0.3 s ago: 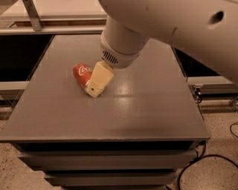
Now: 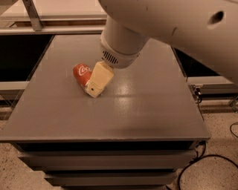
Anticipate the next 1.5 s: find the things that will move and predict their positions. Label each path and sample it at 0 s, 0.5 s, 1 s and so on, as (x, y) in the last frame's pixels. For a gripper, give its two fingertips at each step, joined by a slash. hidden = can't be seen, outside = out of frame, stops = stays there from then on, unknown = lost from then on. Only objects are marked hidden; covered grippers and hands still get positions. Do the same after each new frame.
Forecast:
robot gripper with tan fingers: (92, 95)/(97, 88) (89, 90)/(94, 83) (79, 84)/(86, 77) (68, 92)/(75, 84)

